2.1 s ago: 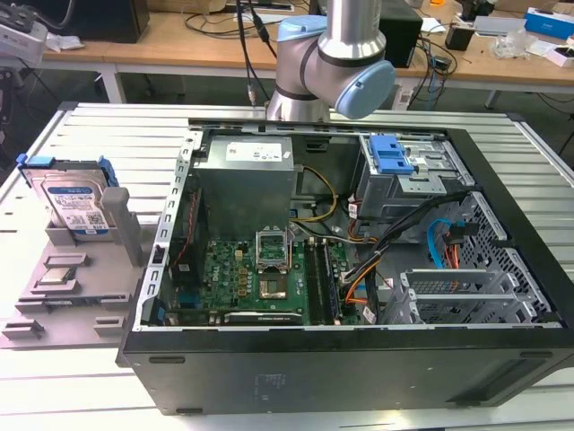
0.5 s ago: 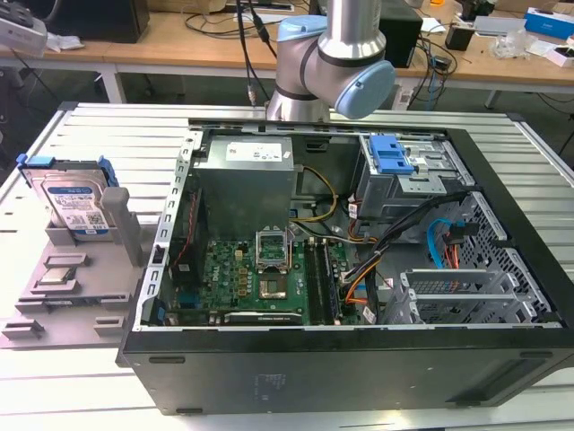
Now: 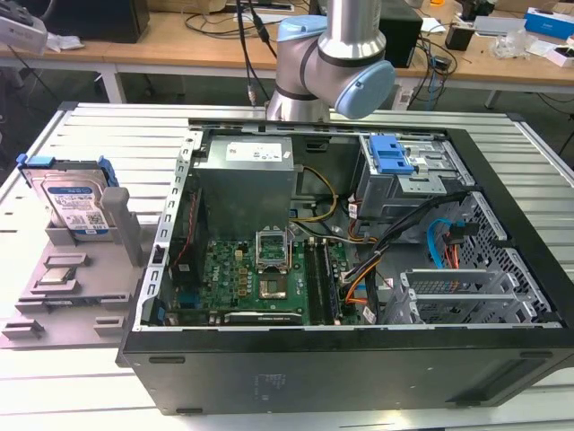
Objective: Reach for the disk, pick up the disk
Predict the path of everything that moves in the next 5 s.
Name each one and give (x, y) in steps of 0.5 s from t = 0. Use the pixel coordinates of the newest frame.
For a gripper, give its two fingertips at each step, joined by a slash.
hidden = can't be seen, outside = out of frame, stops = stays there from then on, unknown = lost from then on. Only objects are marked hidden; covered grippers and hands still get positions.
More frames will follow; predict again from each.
black two-finger gripper: outside outside outside (0, 174)/(4, 152) (0, 174)/(5, 152) (0, 173)/(7, 152) (0, 172)/(11, 150) (0, 171)/(14, 149) (5, 168)/(23, 146) (14, 166)/(34, 144) (19, 166)/(38, 144)

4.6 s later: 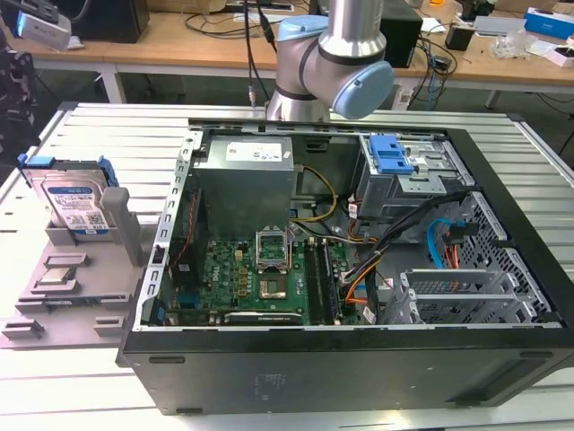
black two-finger gripper: (16, 165)/(36, 144) (20, 166)/(39, 144) (24, 168)/(43, 146) (27, 171)/(47, 148) (31, 172)/(50, 150) (34, 174)/(54, 152) (37, 174)/(57, 152) (40, 173)/(60, 152) (43, 173)/(62, 152) (46, 176)/(64, 156) (49, 181)/(66, 160)

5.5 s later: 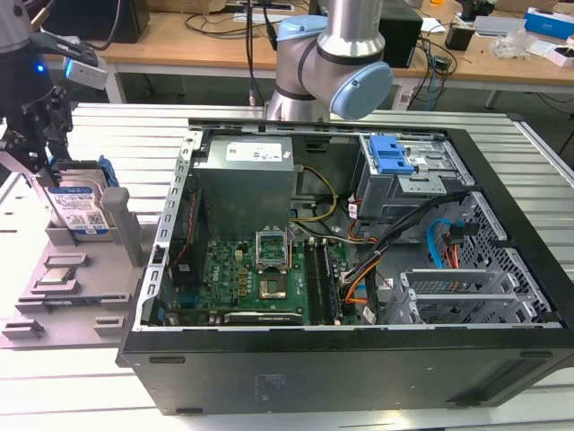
black two-finger gripper: (51, 186)/(68, 165) (53, 189)/(69, 168) (54, 192)/(71, 170) (56, 195)/(72, 173) (57, 198)/(74, 176) (56, 198)/(72, 176) (54, 197)/(70, 176) (54, 197)/(68, 178) (55, 197)/(66, 180) stops

